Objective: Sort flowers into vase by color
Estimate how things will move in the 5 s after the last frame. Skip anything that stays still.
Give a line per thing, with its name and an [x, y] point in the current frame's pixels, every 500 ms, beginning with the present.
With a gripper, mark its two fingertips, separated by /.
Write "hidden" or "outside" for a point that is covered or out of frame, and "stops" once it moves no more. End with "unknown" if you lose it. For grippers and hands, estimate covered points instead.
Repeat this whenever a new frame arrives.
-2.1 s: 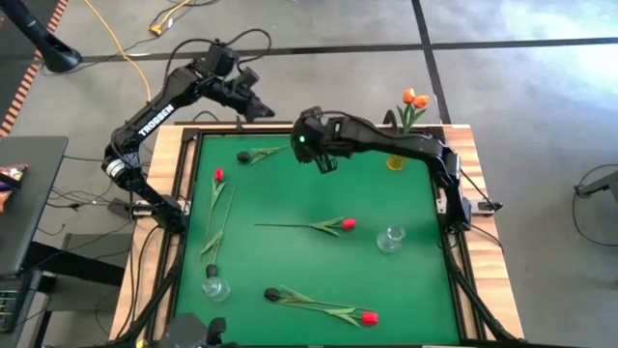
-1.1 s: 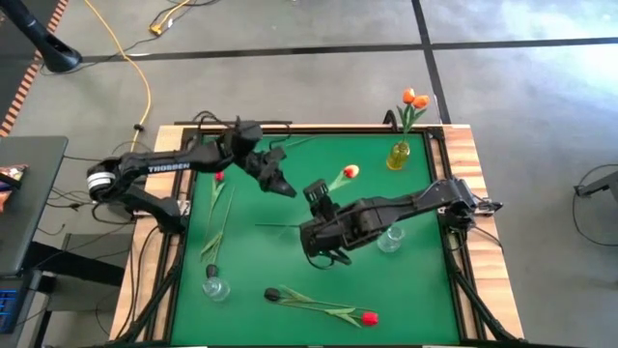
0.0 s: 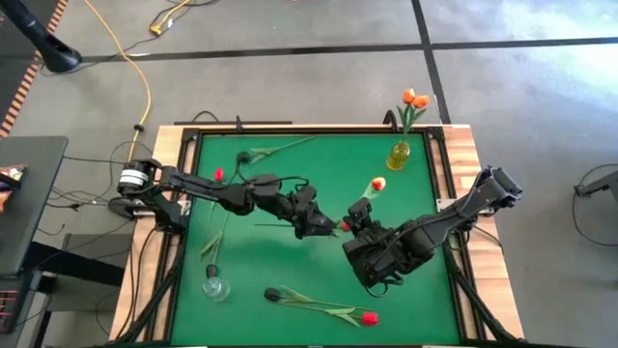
orange tulip: [354, 213] [347, 212] [342, 212] [341, 208] [343, 201] [344, 195] [341, 158] [346, 144] [356, 151] stops
robot's left gripper: [335, 235]/[337, 229] [335, 234]/[337, 229] [334, 230]/[335, 228] [334, 227]/[334, 227] [334, 219]/[334, 219] [334, 213]/[334, 213] [336, 179]/[336, 179] [340, 182]/[340, 182] [353, 186]/[353, 186] [353, 184]/[353, 184] [353, 180]/[353, 180]
robot's right gripper: [345, 216]/[345, 216] [337, 216]/[337, 216] [334, 218]/[334, 218] [334, 217]/[334, 216] [334, 217]/[333, 214] [335, 218]/[332, 213] [349, 218]/[349, 203] [373, 201]/[380, 186] [357, 190]/[360, 175] [345, 179]/[348, 165] [345, 171]/[346, 165]

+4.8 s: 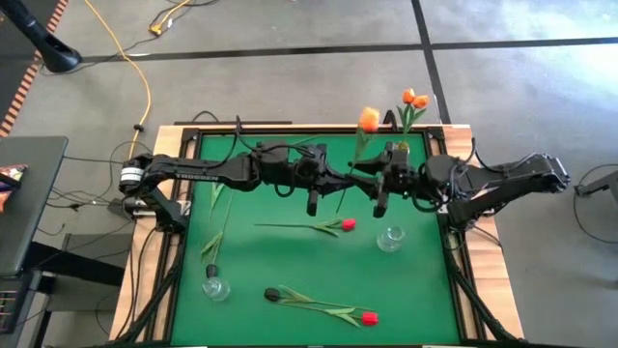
orange tulip: [358, 151] [359, 148] [377, 141] [413, 123] [437, 121] [438, 118] [427, 118] [412, 123] [404, 131] [401, 139] [399, 143]
robot's left gripper: [353, 183]/[353, 183] [352, 180]/[352, 184] [337, 157]/[340, 168] [323, 151]/[326, 160] [322, 146]/[326, 155] [322, 145]/[326, 154] [321, 145]/[326, 154] [321, 145]/[326, 154] [322, 148]/[326, 156] [317, 156]/[321, 166] [310, 172]/[310, 183]
robot's right gripper: [345, 175]/[347, 164] [344, 169]/[344, 168] [364, 162]/[365, 161] [402, 142]/[402, 141] [426, 129]/[427, 129] [424, 122]/[424, 121] [417, 121]/[418, 121] [406, 128]/[407, 127] [402, 131]/[406, 130] [399, 139]/[411, 133] [401, 157]/[413, 149]

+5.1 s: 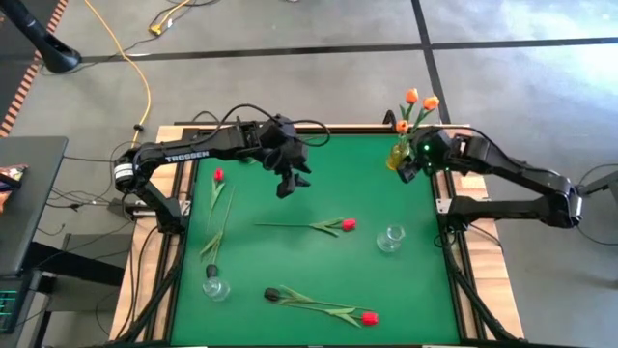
red tulip: [315, 225] [315, 225] [315, 225] [315, 225] [315, 225] [321, 221] [338, 188] [357, 157] [376, 163] [393, 176] [396, 178]
robot's left gripper: [309, 173]/[309, 184] [307, 195]/[307, 207] [306, 212]/[306, 225] [304, 215]/[305, 227] [306, 221]/[306, 232] [307, 224]/[307, 225] [326, 184]/[326, 184] [353, 172]/[353, 172] [374, 184]/[374, 184] [385, 196]/[385, 196] [386, 198]/[386, 198]
robot's right gripper: [400, 160]/[412, 152] [391, 200]/[394, 189] [386, 229]/[382, 215] [374, 232]/[374, 217] [365, 238]/[367, 224] [364, 236]/[366, 223] [381, 237]/[379, 223] [398, 218]/[396, 204] [388, 216]/[388, 200] [384, 217]/[384, 201] [373, 212]/[374, 196]

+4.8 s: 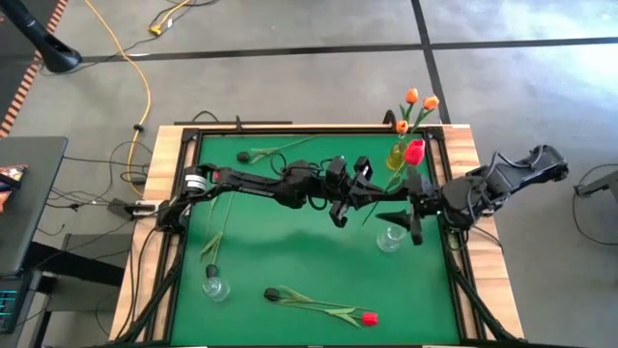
red tulip: [395, 177] [399, 179] [401, 175] [400, 173] [401, 177] [405, 187] [407, 196] [402, 204] [396, 209] stops
robot's left gripper: [386, 197]/[386, 197] [390, 197]/[390, 197] [390, 191]/[390, 191] [391, 191]/[391, 191] [384, 206]/[380, 212] [368, 200]/[363, 203] [338, 181]/[337, 186] [330, 195]/[331, 200] [328, 205]/[328, 210] [319, 225]/[318, 230] [318, 243]/[316, 249]
robot's right gripper: [377, 216]/[377, 199] [372, 207]/[373, 192] [372, 202]/[374, 194] [377, 202]/[377, 202] [384, 212]/[385, 211] [399, 212]/[399, 212] [399, 216]/[399, 216] [395, 219]/[395, 218] [396, 230]/[398, 224] [404, 259]/[405, 249] [391, 303]/[392, 297]

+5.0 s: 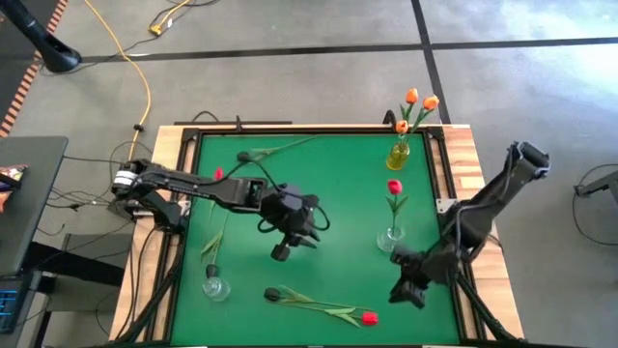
red tulip: [335, 312] [335, 312] [335, 312] [335, 312] [335, 312] [335, 312] [343, 303] [331, 254] [329, 214] [337, 198] [351, 198]
robot's left gripper: [318, 243]/[316, 249] [314, 267]/[309, 279] [313, 301]/[310, 316] [317, 309]/[313, 322] [315, 305]/[313, 318] [311, 308]/[310, 316] [322, 302]/[322, 302] [314, 248]/[314, 248] [300, 199]/[300, 199] [307, 228]/[307, 228] [336, 219]/[336, 219]
robot's right gripper: [391, 303]/[392, 297] [396, 321]/[397, 315] [393, 320]/[393, 312] [391, 319]/[391, 311] [391, 318]/[391, 310] [391, 318]/[391, 310] [394, 317]/[393, 309] [404, 318]/[401, 310] [381, 298]/[379, 290] [355, 241]/[352, 231] [354, 232]/[352, 218]

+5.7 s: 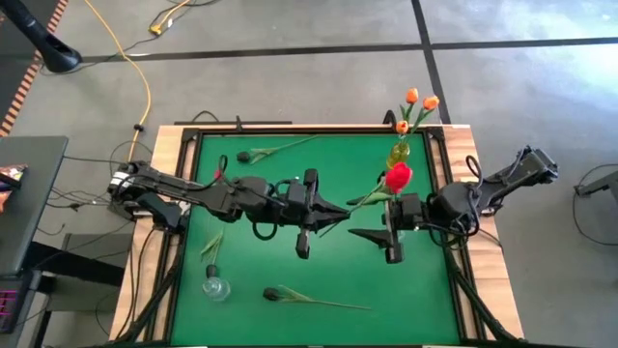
red tulip: [371, 197] [373, 194] [372, 198] [378, 191] [405, 213] [418, 203] [410, 208] [402, 217] [390, 224] stops
robot's left gripper: [350, 216]/[350, 216] [350, 213]/[350, 213] [350, 213]/[350, 213] [340, 195]/[340, 210] [327, 175]/[330, 191] [328, 168]/[331, 183] [328, 168]/[331, 183] [328, 169]/[331, 183] [326, 172]/[329, 186] [294, 183]/[300, 195] [247, 180]/[255, 189]
robot's right gripper: [350, 231]/[347, 205] [346, 221]/[345, 200] [346, 210]/[346, 209] [356, 208]/[356, 207] [403, 232]/[403, 231] [406, 212]/[406, 211] [401, 213]/[401, 212] [399, 219]/[400, 215] [400, 237]/[402, 223] [411, 258]/[411, 245] [410, 281]/[409, 269]

